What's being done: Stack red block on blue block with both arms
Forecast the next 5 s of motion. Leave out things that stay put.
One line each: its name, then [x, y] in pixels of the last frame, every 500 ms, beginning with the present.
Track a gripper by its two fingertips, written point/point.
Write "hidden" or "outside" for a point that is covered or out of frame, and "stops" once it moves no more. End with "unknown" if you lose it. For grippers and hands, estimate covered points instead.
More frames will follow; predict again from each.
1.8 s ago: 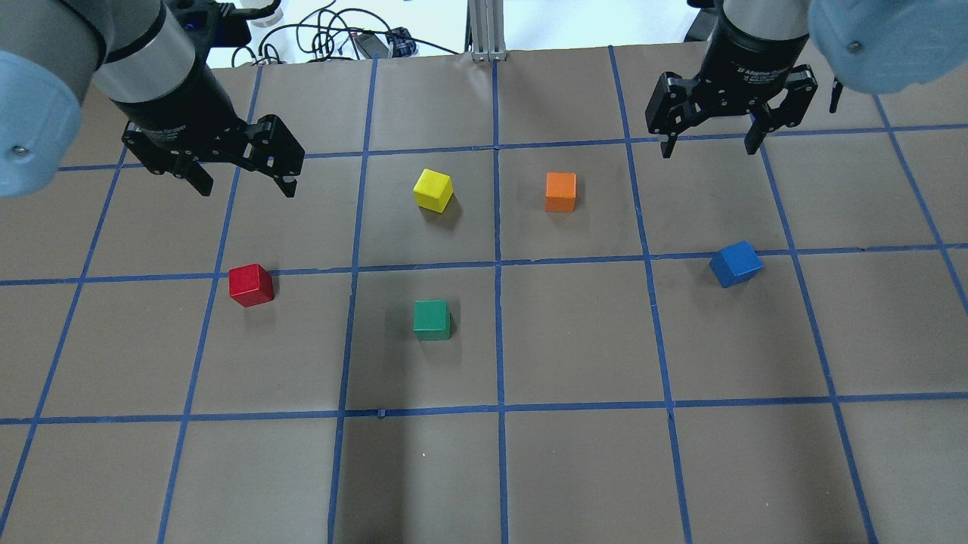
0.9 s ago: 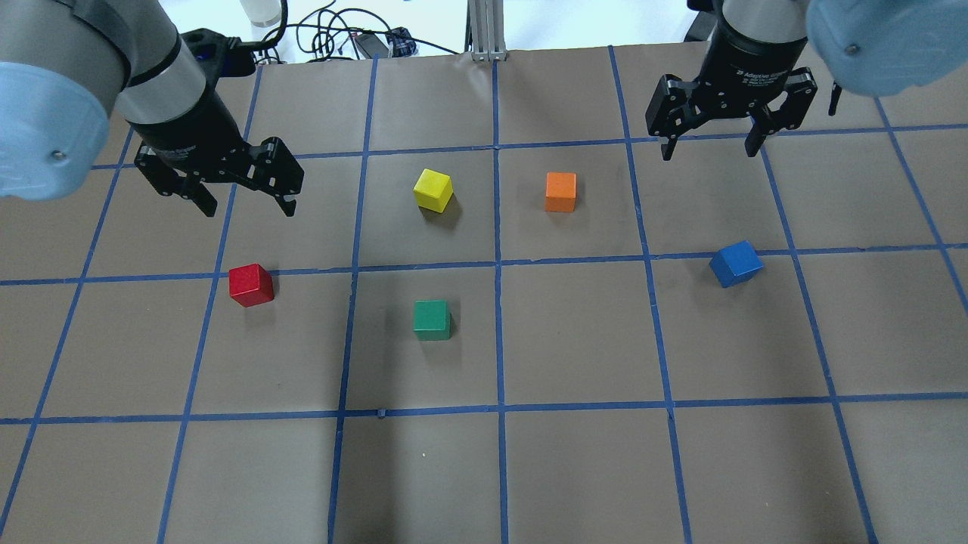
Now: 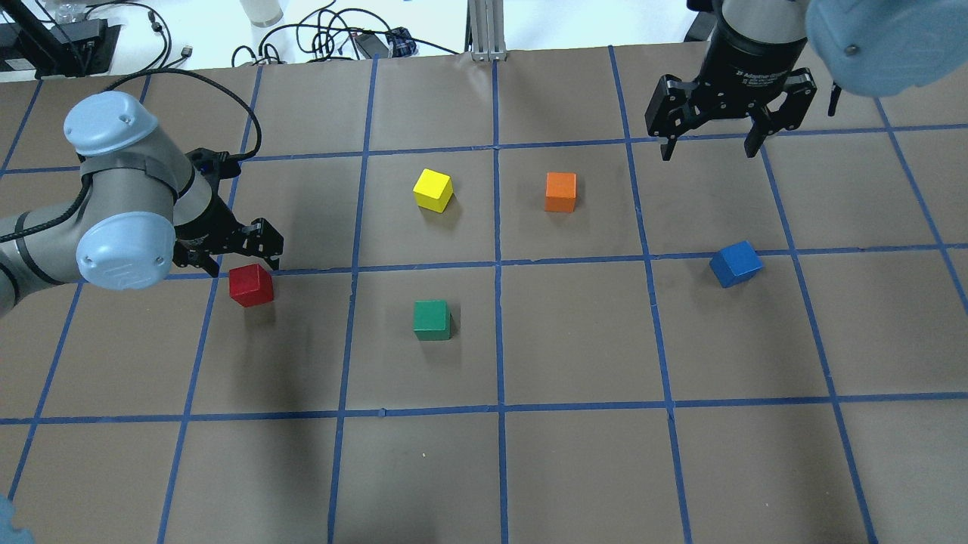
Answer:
red block: [251, 284] [254, 280] [257, 275] [308, 248] [411, 229] [487, 230] [497, 240] stops
robot's left gripper: [221, 273]/[276, 265] [222, 283]/[274, 275] [236, 278]/[268, 273] [285, 245]/[316, 244] [406, 206]/[438, 204] [476, 223]/[507, 221] [478, 234]/[514, 233] [422, 205]/[477, 205] [295, 178]/[359, 177] [228, 172]/[301, 174] [222, 173]/[296, 176]
robot's right gripper: [667, 155]/[744, 152] [667, 155]/[745, 152] [668, 155]/[745, 152] [667, 155]/[744, 153] [667, 156]/[744, 153] [670, 156]/[746, 153] [673, 156]/[750, 153] [674, 155]/[750, 152] [665, 150]/[741, 147] [587, 149]/[655, 147] [523, 173]/[584, 168]

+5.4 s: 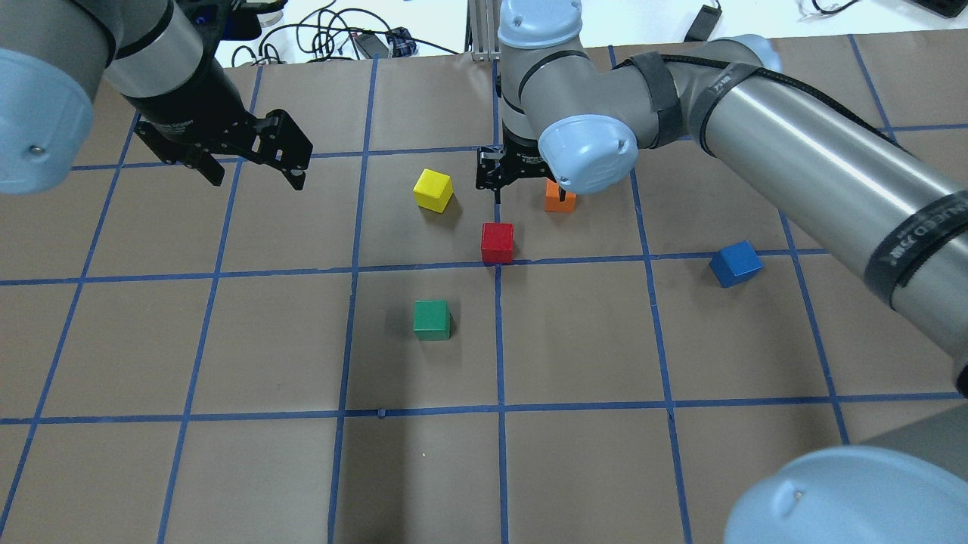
red block: [498, 243] [498, 243] [498, 243] [498, 243] [500, 240] [522, 221] [610, 198] [695, 209] [742, 228] [752, 234] [750, 239]
robot's right gripper: [502, 198]/[560, 196] [481, 221]/[535, 217] [472, 229]/[524, 226] [472, 238]/[523, 235] [484, 237]/[514, 236] [501, 218]/[534, 217] [590, 194]/[627, 193] [679, 208]/[715, 203] [727, 225]/[759, 217] [734, 232]/[764, 222] [732, 237]/[762, 227]

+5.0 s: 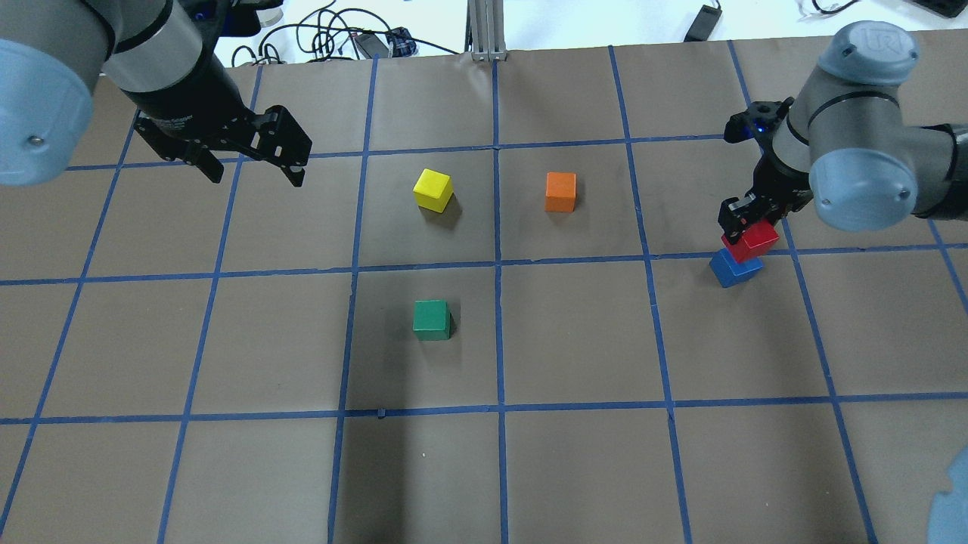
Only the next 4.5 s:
robot's right gripper: [732, 237]/[762, 227] [731, 239]/[761, 229] [732, 240]/[762, 230] [730, 242]/[763, 231] [727, 240]/[779, 224] [751, 222]/[812, 207] [701, 191]/[771, 184] [669, 183]/[744, 178] [672, 183]/[749, 182] [673, 185]/[750, 183]

